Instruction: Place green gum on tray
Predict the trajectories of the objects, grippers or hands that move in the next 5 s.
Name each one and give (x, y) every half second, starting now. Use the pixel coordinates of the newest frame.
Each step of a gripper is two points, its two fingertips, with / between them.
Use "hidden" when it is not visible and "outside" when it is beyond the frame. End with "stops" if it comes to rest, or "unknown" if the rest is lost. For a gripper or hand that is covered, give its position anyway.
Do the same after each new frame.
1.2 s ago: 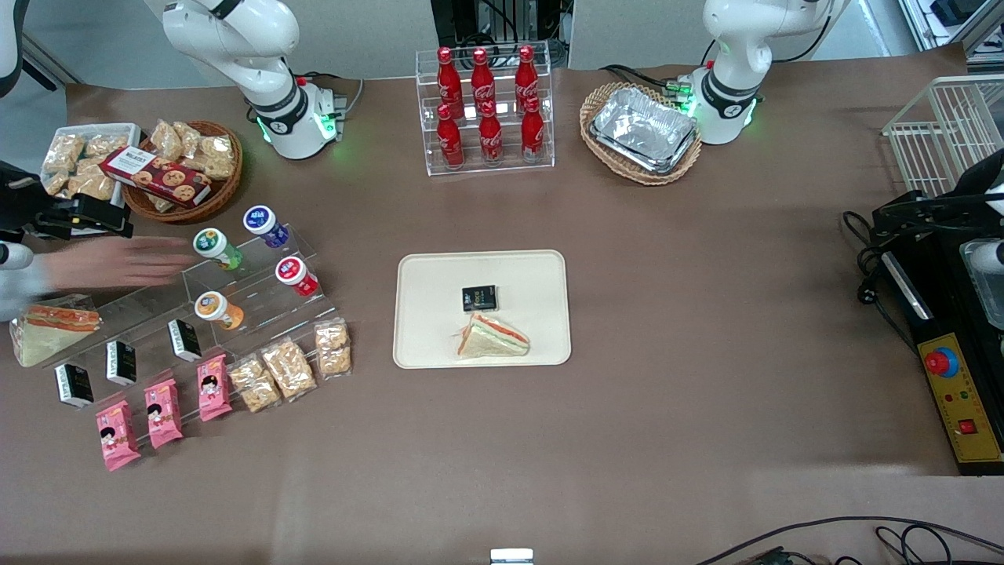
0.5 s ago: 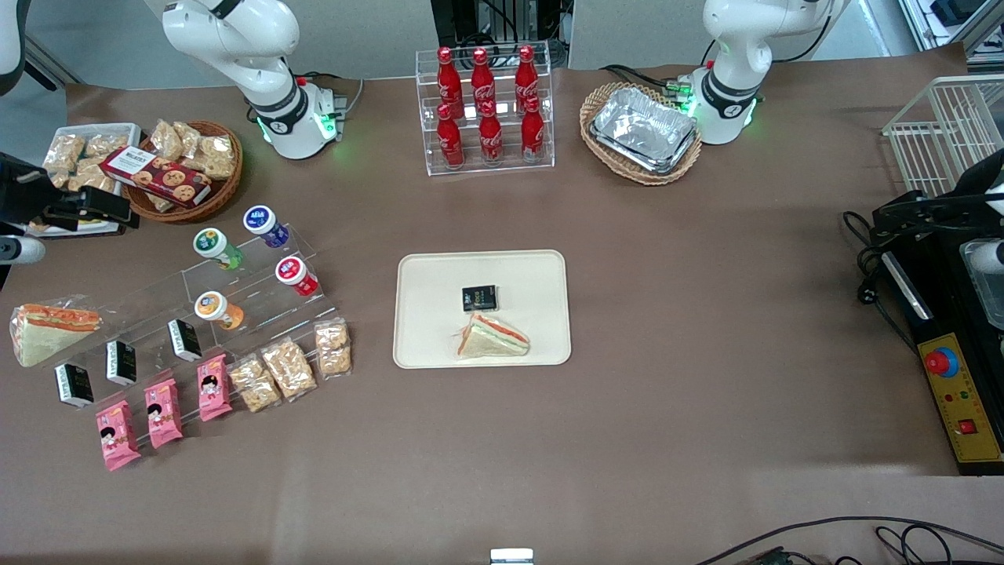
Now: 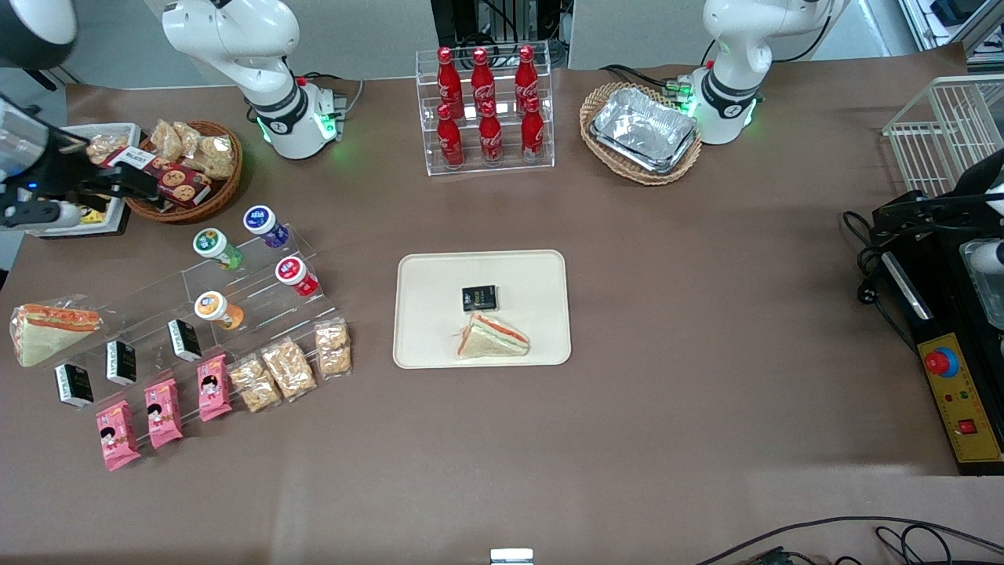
green gum bottle with white lid: (216, 248) (216, 248) (216, 248) (217, 249) (216, 251) (196, 248) (184, 239) (257, 236) (332, 245) (408, 259) hidden
gripper: (110, 207)/(162, 204) (161, 228)/(207, 226) (187, 241)/(230, 239) (194, 246)/(235, 245) (202, 247)/(228, 245) (182, 246)/(209, 243) (132, 229)/(163, 225) (226, 227)/(257, 222) (322, 243)/(350, 238) (396, 253)/(423, 249) (425, 278)/(449, 274)

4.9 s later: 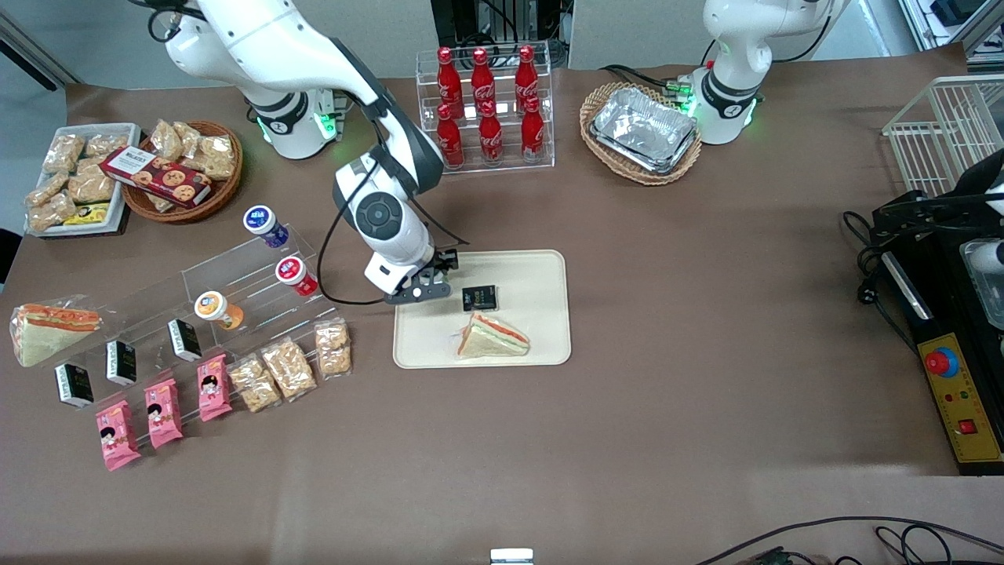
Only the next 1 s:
gripper: (423, 275)/(448, 271) (418, 282)/(456, 277) (357, 293)/(400, 291)

